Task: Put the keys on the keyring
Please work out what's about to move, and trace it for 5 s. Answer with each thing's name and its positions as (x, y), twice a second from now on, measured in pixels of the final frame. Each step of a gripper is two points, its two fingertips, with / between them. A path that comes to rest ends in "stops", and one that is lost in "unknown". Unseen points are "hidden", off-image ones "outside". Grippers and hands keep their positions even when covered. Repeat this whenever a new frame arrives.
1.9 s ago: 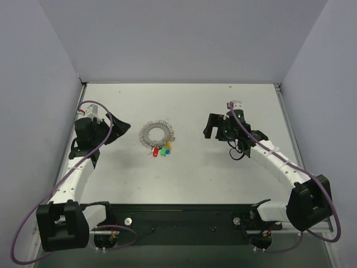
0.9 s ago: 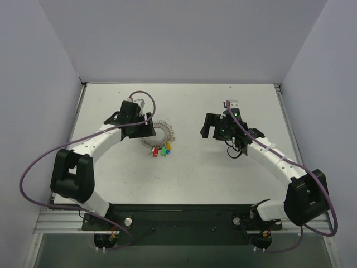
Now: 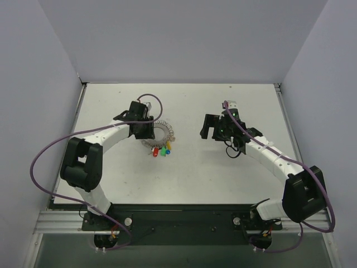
metal keyring disc with tagged keys: (157, 135) (157, 135) (157, 135) (157, 135) (157, 135) (157, 136) (158, 139) (163, 145) (169, 154) (171, 157) (171, 157)
robot's left gripper: (147, 138)/(154, 138) (147, 137)/(154, 137) (147, 139)/(154, 139) (148, 141)/(153, 140) (149, 143)/(152, 143) (150, 145)/(150, 145) (149, 140)/(149, 140) (160, 146)/(160, 146) (169, 154)/(178, 157) (161, 143)/(174, 148) (148, 144)/(161, 145)
robot's right gripper: (201, 133)/(220, 135) (200, 134)/(219, 136) (199, 134)/(218, 135) (198, 134)/(217, 136) (198, 135)/(216, 136) (197, 135)/(216, 137) (197, 136)/(215, 137) (196, 133)/(215, 134) (196, 135)/(214, 135) (193, 138)/(211, 137) (187, 146)/(205, 143)

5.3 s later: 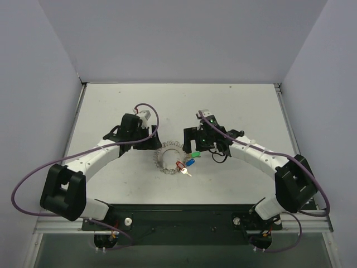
metal keyring disc with tagged keys: (171, 157) (171, 157) (171, 157) (171, 157) (171, 157) (171, 157) (171, 156) (172, 154) (177, 160) (181, 170) (184, 178)
robot's left gripper: (148, 146)/(161, 146) (148, 147)/(161, 147) (148, 161)/(158, 160) (154, 174)/(161, 173) (159, 174)/(163, 173) (162, 170)/(162, 170) (160, 165)/(160, 165) (161, 157)/(161, 157) (165, 159)/(165, 159) (167, 168)/(167, 168) (168, 171)/(168, 171)
robot's right gripper: (184, 149)/(202, 146) (180, 151)/(193, 148) (170, 163)/(182, 157) (171, 162)/(184, 156) (172, 161)/(185, 155) (173, 161)/(186, 155) (174, 158)/(187, 153) (179, 151)/(192, 143) (180, 161)/(186, 146) (179, 164)/(181, 150) (180, 163)/(182, 148)

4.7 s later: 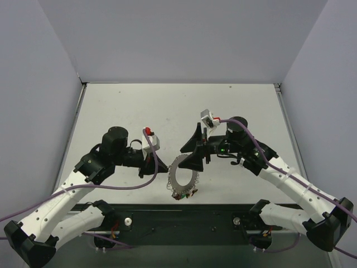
metal keyring disc with tagged keys: (183, 175) (185, 181) (186, 182) (186, 183) (187, 183) (189, 187) (192, 190) (192, 187) (192, 180) (191, 172) (189, 170)
robot's left gripper: (168, 170)/(168, 170) (169, 174)/(169, 174) (170, 174)/(170, 174) (170, 170)/(170, 170) (162, 151)/(165, 168) (172, 156)/(172, 170) (179, 154)/(176, 165) (185, 155)/(181, 163) (182, 150)/(182, 160) (172, 150)/(174, 161) (167, 155)/(169, 166)
robot's right gripper: (178, 164)/(180, 150) (180, 163)/(183, 148) (178, 177)/(176, 162) (177, 174)/(176, 172) (178, 173)/(177, 170) (180, 177)/(179, 175) (183, 181)/(182, 178) (184, 181)/(182, 179) (182, 176)/(181, 174) (184, 161)/(184, 158) (185, 157)/(184, 155)

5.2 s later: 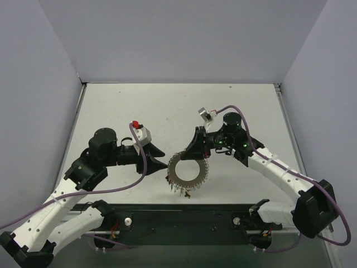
metal keyring disc with tagged keys: (187, 170) (191, 168) (199, 161) (204, 159) (199, 168) (193, 175) (189, 178) stops
robot's left gripper: (165, 155)/(168, 165) (160, 153)/(165, 163) (159, 153)/(164, 162) (158, 153)/(163, 162) (156, 151)/(162, 160) (152, 148)/(158, 157) (154, 149)/(160, 157) (161, 151)/(169, 157) (167, 160)/(175, 163) (166, 161)/(174, 164) (166, 163)/(174, 166)
robot's right gripper: (181, 157)/(181, 156) (184, 154)/(185, 153) (195, 150)/(198, 149) (200, 143)/(203, 142) (193, 154)/(195, 152) (173, 177)/(184, 166) (188, 159)/(204, 152) (203, 159)/(217, 158) (203, 163)/(215, 163) (205, 173)/(215, 172) (202, 178)/(211, 177)

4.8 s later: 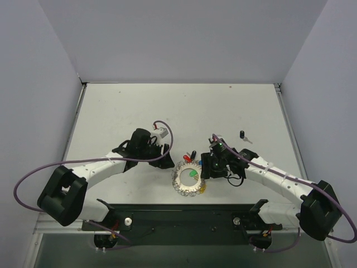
metal keyring disc with tagged keys: (189, 178) (189, 178) (189, 178) (188, 178) (187, 178) (185, 178) (183, 178) (181, 182) (180, 190) stops
robot's left gripper: (166, 162)/(174, 165) (166, 164)/(174, 167) (166, 164)/(174, 167) (166, 163)/(174, 166) (167, 160)/(174, 164) (171, 161)/(177, 166) (176, 163)/(180, 168) (181, 168)/(184, 174) (186, 174)/(187, 179) stops
robot's right gripper: (202, 177)/(211, 176) (204, 178)/(211, 177) (203, 178)/(208, 177) (204, 180)/(206, 179) (202, 178)/(204, 178) (197, 174)/(199, 173) (197, 170)/(198, 169) (192, 178)/(194, 177) (191, 181)/(192, 180) (191, 181)/(192, 180) (193, 177)/(194, 176)

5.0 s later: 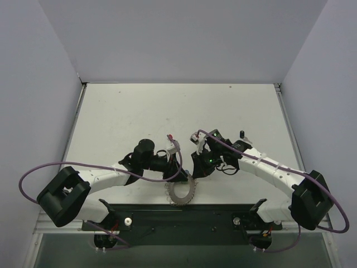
robot's left gripper: (187, 176)/(188, 179) (186, 173)/(187, 177) (182, 172)/(184, 175) (172, 162)/(177, 165) (158, 162)/(163, 163) (164, 168)/(167, 170) stops
robot's right gripper: (193, 177)/(194, 176) (198, 175)/(200, 174) (196, 172)/(206, 168) (188, 167)/(198, 162) (174, 174)/(179, 170) (171, 176)/(175, 172) (172, 173)/(177, 169) (171, 172)/(174, 168) (172, 173)/(176, 170) stops

